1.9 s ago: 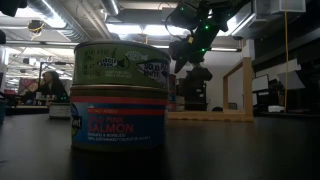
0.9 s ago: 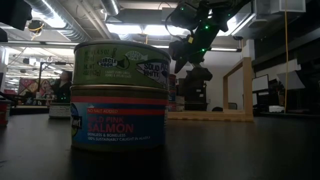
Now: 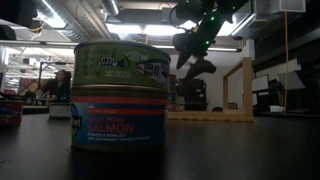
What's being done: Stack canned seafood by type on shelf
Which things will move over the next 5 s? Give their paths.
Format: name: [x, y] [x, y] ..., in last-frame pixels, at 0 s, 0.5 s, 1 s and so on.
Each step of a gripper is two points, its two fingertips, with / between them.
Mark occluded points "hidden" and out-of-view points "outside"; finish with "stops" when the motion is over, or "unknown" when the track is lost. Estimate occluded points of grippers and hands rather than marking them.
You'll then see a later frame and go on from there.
red seafood can: [0, 114] [8, 114] [34, 110] hidden hidden hidden hidden hidden hidden hidden hidden
left gripper: [0, 105]/[8, 101] [0, 105]/[12, 101] [31, 107]/[44, 101] [62, 92]/[72, 89] [93, 77]/[99, 77] [127, 56]/[131, 59] [141, 46]/[144, 48] [143, 51]/[146, 53] [142, 61]/[146, 63] [141, 82]/[147, 84] [141, 97]/[150, 97]
right gripper: [178, 69]/[182, 84] [184, 63]/[191, 74] [187, 55]/[194, 65] [190, 49]/[196, 59] [193, 43]/[199, 54] [195, 38]/[201, 49] [195, 37]/[201, 47] stops

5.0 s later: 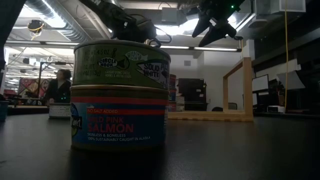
left gripper: [141, 97]/[150, 97] [139, 97]/[152, 97] [140, 72]/[151, 73] [117, 45]/[123, 46] [56, 46]/[62, 44] [27, 67]/[31, 62] [8, 92]/[10, 84] [0, 103]/[1, 95] [0, 104]/[0, 97] stops

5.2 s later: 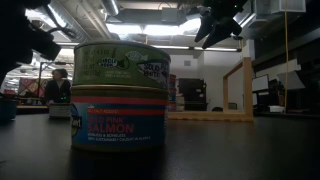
light blue seafood can: [0, 110] [22, 107] [88, 107] hidden hidden hidden hidden hidden hidden hidden hidden
left gripper: [0, 101]/[1, 97] [26, 99]/[34, 95] [85, 98]/[94, 96] [107, 94]/[115, 93] [122, 83]/[128, 82] [124, 72]/[131, 72] [125, 73]/[132, 73] [127, 79]/[135, 79] [128, 83]/[137, 83] [129, 85]/[139, 85] [128, 86]/[142, 86]

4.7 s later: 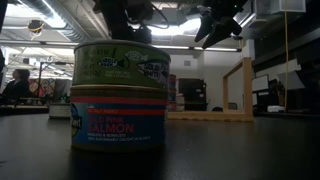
green albacore tuna can: [122, 65] [122, 65] [122, 65] [122, 65] [122, 65] [122, 65] [124, 66] [134, 72] [144, 79] [153, 84] [156, 86]
blue and pink salmon can: [118, 118] [118, 118] [118, 118] [118, 118] [118, 118] [118, 118] [121, 118] [131, 117] [141, 115] [150, 114] [153, 114]
left gripper: [129, 86]/[140, 86] [127, 86]/[144, 86] [131, 73]/[145, 73] [145, 53]/[152, 49] outside outside outside outside outside [138, 81]/[143, 75] [145, 84]/[149, 77]
right gripper: [195, 42]/[202, 49] [195, 42]/[202, 49] [195, 42]/[202, 49] [194, 42]/[202, 46] [193, 39]/[203, 41] [193, 35]/[205, 35] [192, 33]/[206, 32] [188, 42]/[205, 40] [184, 51]/[203, 47] [181, 60]/[202, 56] [180, 66]/[200, 71]

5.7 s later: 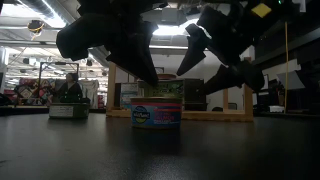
green albacore tuna can: [161, 89] [161, 89] [162, 89] [162, 89] [162, 89] [161, 86] [162, 90] [164, 103] [163, 113] stops
left gripper: [154, 87]/[158, 81] [156, 87]/[159, 81] [157, 87]/[161, 81] [157, 87]/[160, 81] [157, 85]/[161, 80] [165, 80]/[170, 75] [166, 66]/[172, 60] [165, 66]/[171, 60] [157, 77]/[163, 72] [147, 93]/[155, 88] [138, 107]/[148, 103]
right gripper: [178, 75]/[198, 93] [174, 76]/[194, 98] [170, 78]/[187, 104] [171, 78]/[183, 100] [174, 77]/[183, 98] [175, 78]/[182, 98] [172, 78]/[178, 95] stops

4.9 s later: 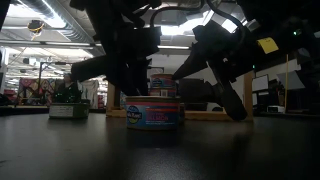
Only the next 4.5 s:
green albacore tuna can: [163, 113] [163, 113] [161, 114] [163, 112] [171, 102] [177, 96] [177, 94] [178, 87] [178, 73] [178, 60]
left gripper: [138, 106]/[148, 102] [139, 111]/[150, 107] [143, 113]/[152, 108] [150, 108]/[157, 104] [164, 99]/[168, 95] [169, 92]/[172, 88] [169, 90]/[172, 87] [163, 80]/[166, 76] [147, 60]/[150, 56] [132, 40]/[135, 37]
right gripper: [172, 79]/[177, 93] [173, 80]/[178, 99] [174, 81]/[180, 104] [177, 87]/[183, 109] [179, 86]/[184, 110] [183, 83]/[182, 108] [187, 82]/[182, 107] [185, 76]/[182, 99] [180, 64]/[182, 82] [174, 52]/[183, 65]

